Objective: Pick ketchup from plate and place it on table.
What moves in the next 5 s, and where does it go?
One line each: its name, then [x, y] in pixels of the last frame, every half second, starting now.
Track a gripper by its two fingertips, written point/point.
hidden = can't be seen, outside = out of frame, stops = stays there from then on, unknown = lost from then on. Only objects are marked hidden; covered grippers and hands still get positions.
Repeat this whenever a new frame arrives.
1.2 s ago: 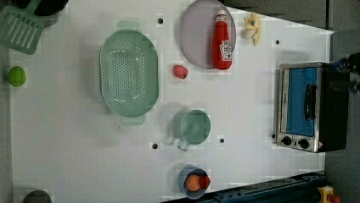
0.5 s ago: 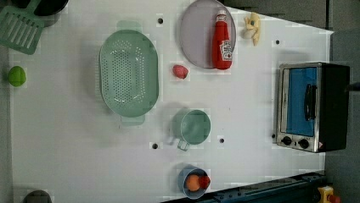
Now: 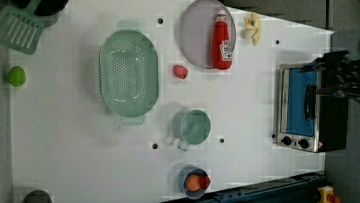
red ketchup bottle: [222, 42] [222, 42] [222, 42] [222, 42] [222, 40] [221, 38] [234, 30] [266, 27] [283, 51] [282, 82] [255, 91]
black robot gripper: [299, 71]/[316, 91] [262, 63]/[280, 74] [241, 52]/[260, 58] [221, 52]/[238, 56] [211, 53]/[227, 56] [210, 51]/[226, 54] [222, 44]/[238, 48] [251, 42]/[268, 45] [267, 66]/[284, 70] [266, 96]/[284, 101] [245, 100]/[262, 107]

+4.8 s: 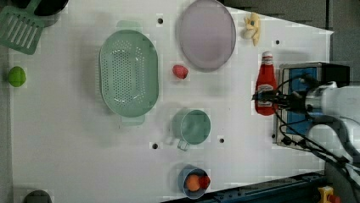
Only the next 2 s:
red ketchup bottle: [266, 86] [239, 99] [236, 101] stops
black robot gripper: [253, 98]/[270, 103] [234, 104]/[250, 113] [256, 93]/[273, 105] [306, 75]/[321, 95] [330, 76]/[345, 98]

